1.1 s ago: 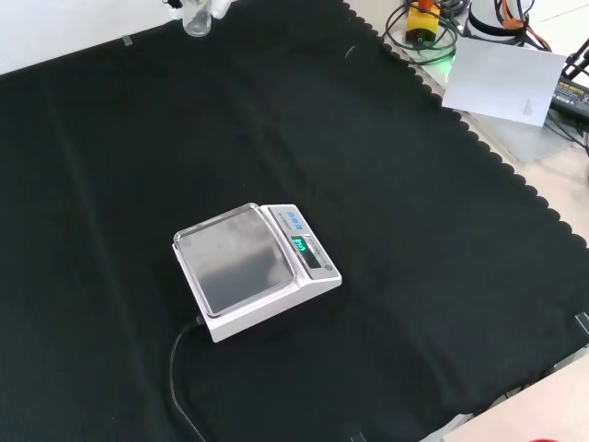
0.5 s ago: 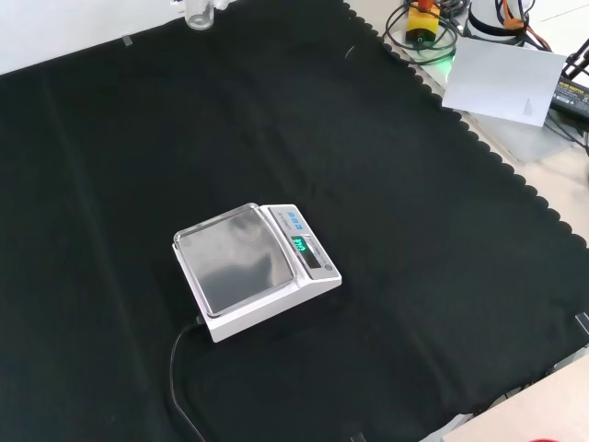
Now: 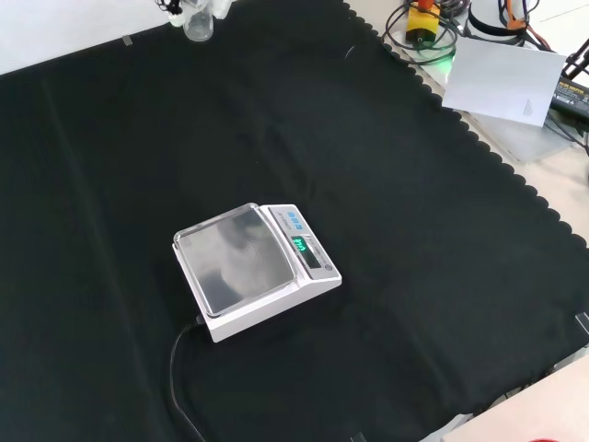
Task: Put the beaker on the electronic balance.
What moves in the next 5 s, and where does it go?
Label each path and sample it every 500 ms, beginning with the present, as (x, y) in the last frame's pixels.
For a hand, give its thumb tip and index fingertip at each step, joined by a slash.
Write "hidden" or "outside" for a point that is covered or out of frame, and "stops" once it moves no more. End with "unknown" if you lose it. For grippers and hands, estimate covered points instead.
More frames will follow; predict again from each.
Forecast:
clear glass beaker: (197, 17) (202, 37) (217, 79) (235, 125) (251, 168) (262, 195) (258, 217) (247, 224) (244, 226) stops
white five-fingered robot hand: (219, 15)/(179, 22) (224, 35)/(185, 47) (238, 75)/(202, 92) (256, 119)/(222, 141) (272, 159)/(240, 186) (282, 186)/(253, 215) (277, 207)/(248, 238) (266, 214)/(238, 246) (264, 218)/(236, 249) (264, 223)/(236, 254) (265, 229)/(236, 259)

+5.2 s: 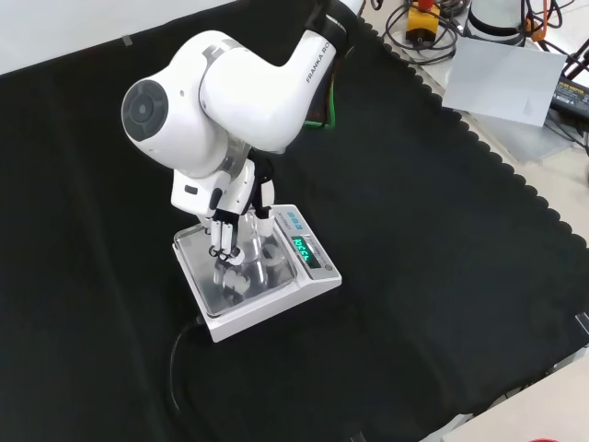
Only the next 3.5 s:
white five-fingered robot hand: (265, 231)/(237, 261) (269, 230)/(235, 262) (278, 227)/(222, 272) (295, 214)/(225, 261) (306, 194)/(226, 241) (311, 165)/(230, 204) (323, 129)/(242, 154) (308, 87)/(235, 100)

